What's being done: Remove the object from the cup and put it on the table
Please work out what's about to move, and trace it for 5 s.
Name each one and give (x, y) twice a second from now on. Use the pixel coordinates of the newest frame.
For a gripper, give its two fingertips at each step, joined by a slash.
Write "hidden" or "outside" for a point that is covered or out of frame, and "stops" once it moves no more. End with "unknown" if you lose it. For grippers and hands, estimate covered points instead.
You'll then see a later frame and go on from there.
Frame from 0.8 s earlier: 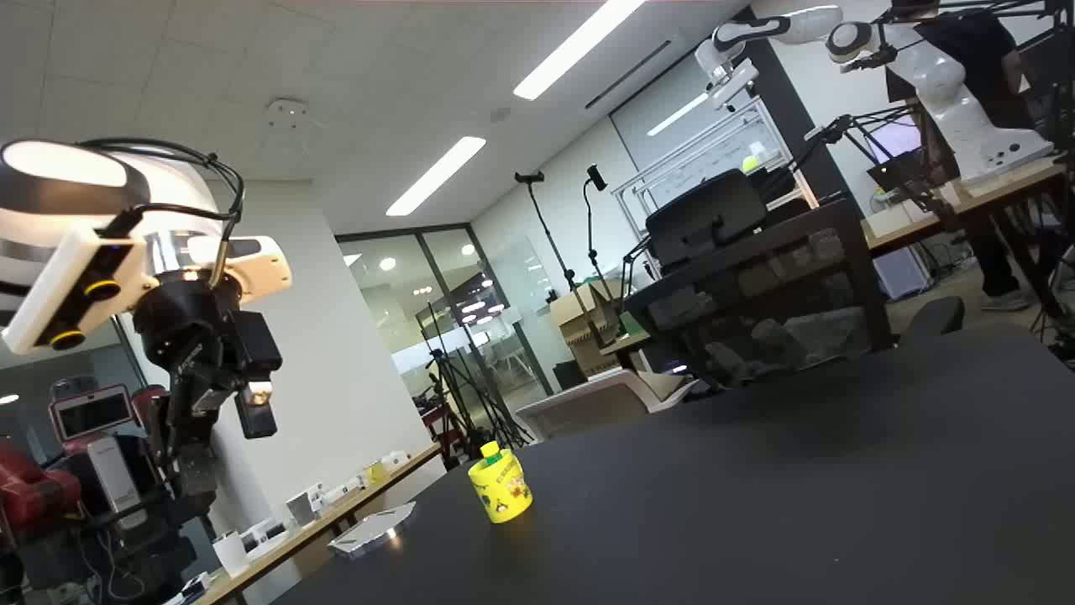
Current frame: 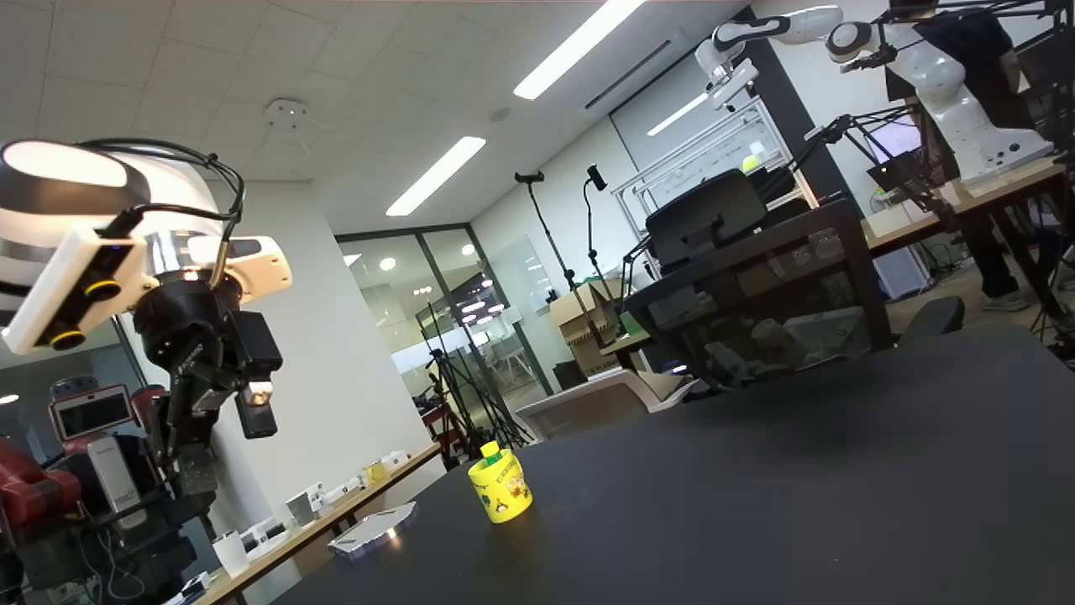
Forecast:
gripper: (262, 434)/(206, 488) (286, 428)/(229, 481) (402, 378)/(346, 423) (461, 369)/(412, 404) (465, 388)/(421, 415) (471, 383)/(428, 409) (492, 375)/(452, 397) (507, 408)/(468, 429) (516, 429)/(476, 449) (512, 444)/(473, 461) (505, 453)/(485, 461)

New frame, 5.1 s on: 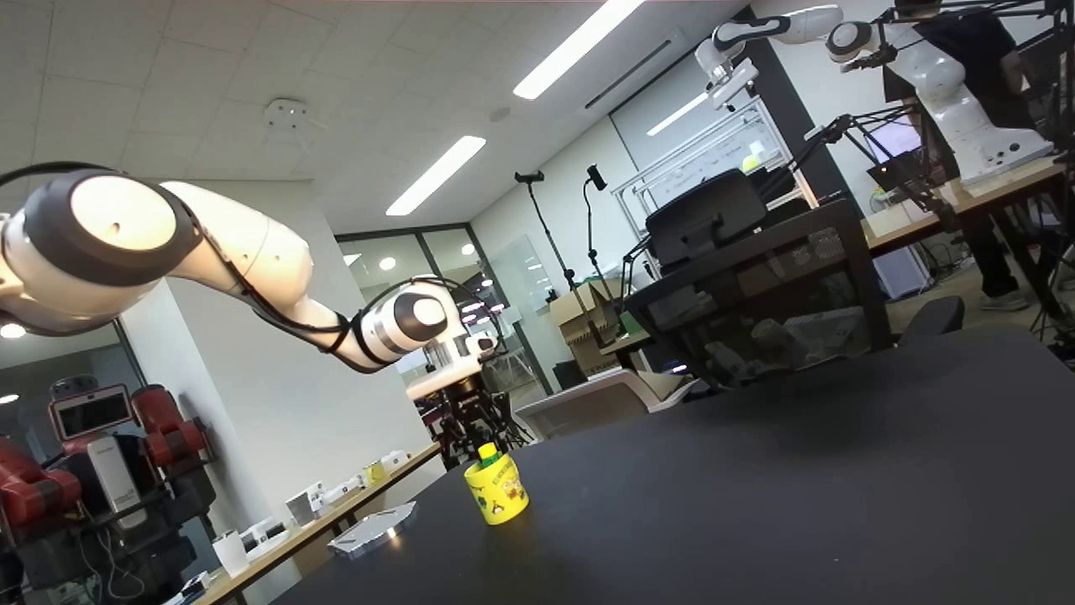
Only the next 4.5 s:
green and yellow glue stick: (499, 477) (495, 477) (487, 463) (461, 410) (507, 352) (609, 334) (678, 402) (717, 448) (742, 459) (752, 459)
gripper: (505, 453)/(485, 461) (495, 460)/(478, 466) (486, 449)/(470, 455) (456, 391)/(441, 399) (496, 334)/(480, 345) (604, 299)/(582, 314) (679, 369)/(651, 381) (718, 417)/(689, 426) (742, 431)/(714, 438) (754, 423)/(714, 433)

